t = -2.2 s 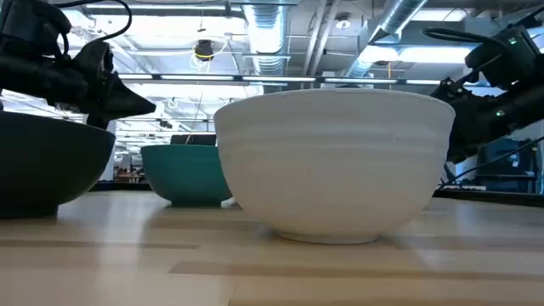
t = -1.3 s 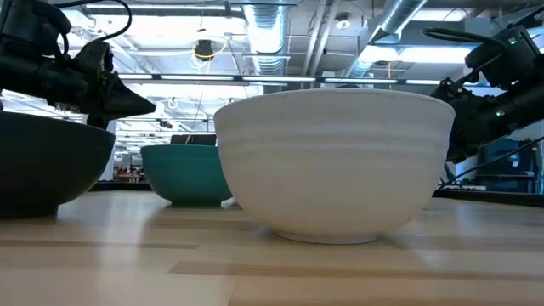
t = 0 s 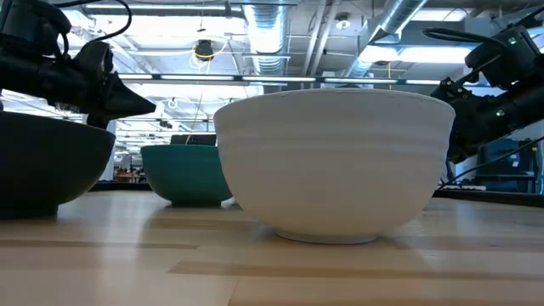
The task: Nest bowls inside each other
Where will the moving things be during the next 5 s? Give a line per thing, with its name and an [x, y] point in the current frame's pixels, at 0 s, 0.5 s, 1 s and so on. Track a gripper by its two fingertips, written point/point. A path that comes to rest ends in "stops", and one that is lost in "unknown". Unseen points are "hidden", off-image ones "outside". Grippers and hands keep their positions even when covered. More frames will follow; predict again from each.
robot's left gripper: [154, 109]/[154, 109] [156, 97]/[156, 97] [162, 48]/[162, 48] [191, 9]/[191, 9] [201, 22]/[201, 22] [207, 37]/[207, 37] [184, 51]/[186, 46] [128, 54]/[131, 43] [52, 54]/[49, 45] [43, 103]/[38, 100] [62, 126]/[58, 124]
robot's right gripper: [402, 163]/[402, 163] [396, 153]/[397, 154] [366, 56]/[365, 57] outside outside [364, 23]/[364, 27] [371, 58]/[373, 68] [371, 55]/[372, 69] stops

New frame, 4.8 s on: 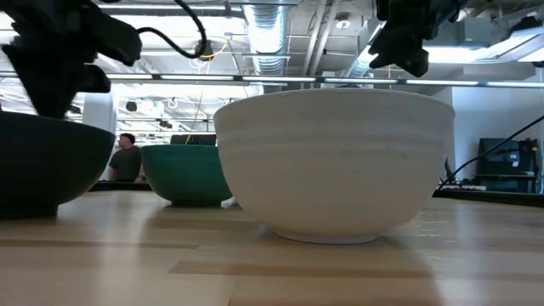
black bowl: [17, 164] [17, 164] [20, 164] [23, 164] [23, 164] [23, 164] [23, 164] [18, 164] [51, 139] [118, 95] [174, 81]
robot's left gripper: [54, 125]/[49, 123] [71, 127]/[68, 125] [58, 147]/[54, 145] [67, 148]/[66, 147] [83, 120]/[82, 118] [85, 129]/[79, 126] [80, 144]/[73, 141] [84, 152]/[78, 149] [83, 158]/[82, 158] [141, 92]/[141, 92] [183, 92]/[183, 92]

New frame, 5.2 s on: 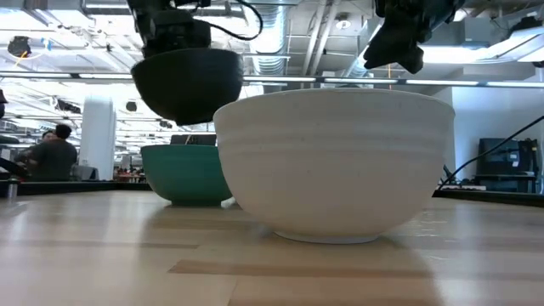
black bowl: [188, 87] [196, 123] [199, 136] [193, 142] [188, 154] [187, 161] [189, 161] [194, 162] stops
robot's left gripper: [185, 99]/[185, 99] [192, 129]/[192, 129] [197, 133]/[197, 133] [197, 147]/[197, 147] [193, 145]/[194, 143] [194, 150]/[194, 148] [197, 150]/[198, 147] [223, 123]/[223, 119] [223, 123]/[224, 121] [226, 154]/[228, 152] [229, 142]/[231, 141]

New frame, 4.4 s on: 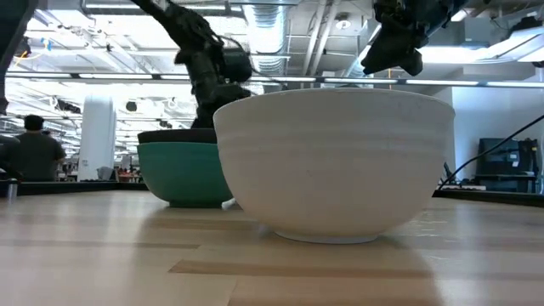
robot's left gripper: [225, 149]/[227, 147] [232, 143]/[234, 141] [222, 144]/[224, 143] [223, 144]/[225, 143] [224, 165]/[226, 163] [237, 149]/[239, 148] [221, 150]/[223, 149] [226, 150]/[228, 149] [224, 158]/[226, 157] [231, 164]/[233, 163] [233, 173]/[233, 173]
robot's right gripper: [361, 66]/[364, 73] [362, 66]/[364, 73] [355, 61]/[357, 67] [348, 49]/[350, 56] [351, 53]/[353, 60] [353, 58]/[355, 64] stops

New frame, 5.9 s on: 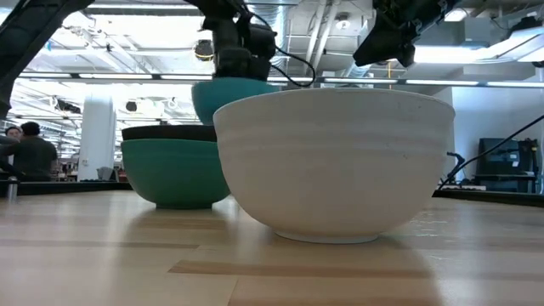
black bowl: [183, 159] [183, 159] [183, 159] [183, 159] [182, 158] [181, 157] [175, 154] [180, 156] [181, 152] [177, 145] [178, 142]
teal blue bowl: [237, 106] [220, 100] [203, 94] [186, 88] [184, 109] [182, 126] [175, 124] [177, 133] [175, 130] [177, 137] [178, 136]
robot's left gripper: [230, 114]/[230, 114] [219, 88]/[219, 88] [190, 94]/[190, 94] [190, 109]/[190, 109] [184, 119]/[184, 119] [186, 137]/[186, 137] [174, 140]/[175, 138] [202, 108]/[203, 103] [183, 116]/[184, 112] [183, 139]/[184, 135] [208, 117]/[210, 111]

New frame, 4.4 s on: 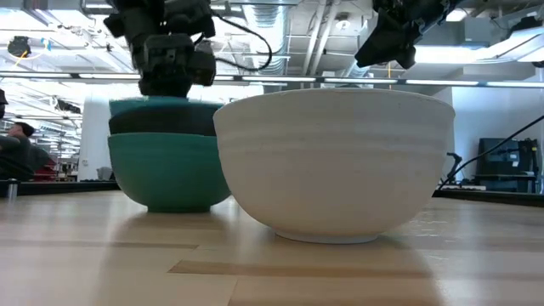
robot's left gripper: [185, 137]/[186, 133] [206, 121]/[208, 116] [224, 101]/[226, 96] [242, 89]/[244, 85] [238, 92]/[240, 89] [236, 95]/[238, 92] [245, 83]/[246, 79] [248, 73]/[247, 71] [250, 69]/[249, 66] stops
robot's right gripper: [355, 59]/[357, 66] [355, 59]/[357, 66] [356, 60]/[358, 67] [370, 124]/[372, 127] [362, 142]/[366, 143] [362, 142]/[365, 145] [366, 151]/[369, 154] [362, 163]/[364, 165] [362, 164]/[365, 166] [363, 165]/[363, 165] [342, 128]/[342, 128]

